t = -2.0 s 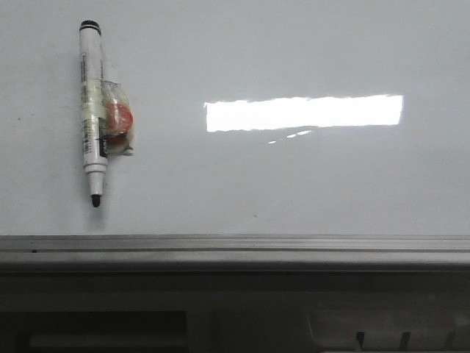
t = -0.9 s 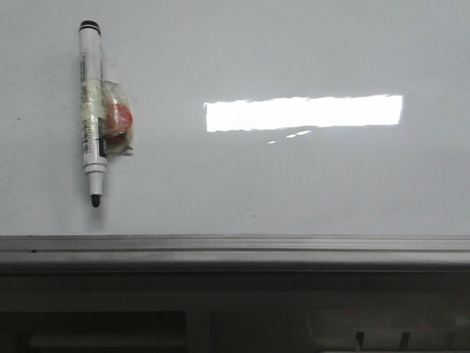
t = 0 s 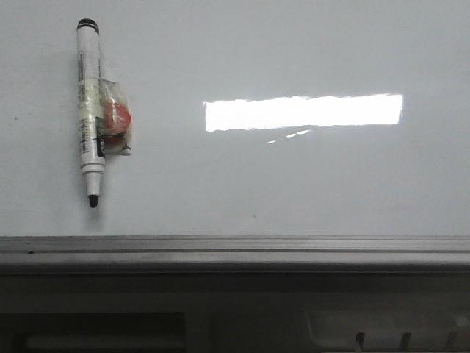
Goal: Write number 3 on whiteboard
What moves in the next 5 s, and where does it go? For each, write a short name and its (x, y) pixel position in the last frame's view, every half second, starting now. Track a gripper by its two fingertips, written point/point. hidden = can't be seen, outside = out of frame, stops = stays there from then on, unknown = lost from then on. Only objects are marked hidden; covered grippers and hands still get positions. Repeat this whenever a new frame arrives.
white marker with taped red magnet: (98, 114) (98, 114) (98, 114) (104, 85) (120, 14) (118, 1) (112, 2) (106, 3) hidden (201, 2) (236, 3)

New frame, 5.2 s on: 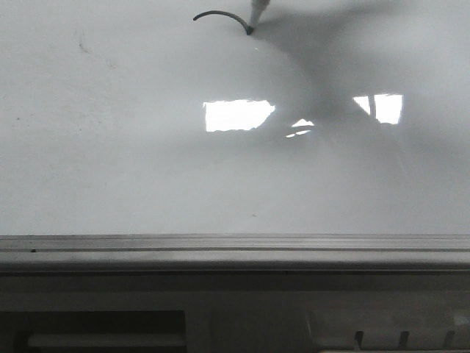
white marker with taped red magnet: (259, 3) (252, 6) (241, 54) hidden hidden hidden hidden (29, 1) (56, 10) (88, 22) (104, 26)

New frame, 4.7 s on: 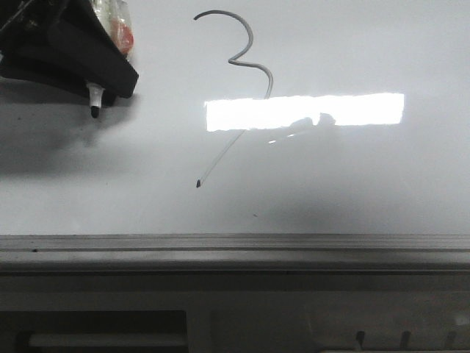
white marker with taped red magnet: (101, 26) (107, 26) (112, 32) (115, 33) stops
left gripper: (132, 85)/(110, 97) (141, 85)/(120, 98) (154, 79)/(119, 98) outside outside outside outside outside outside outside outside

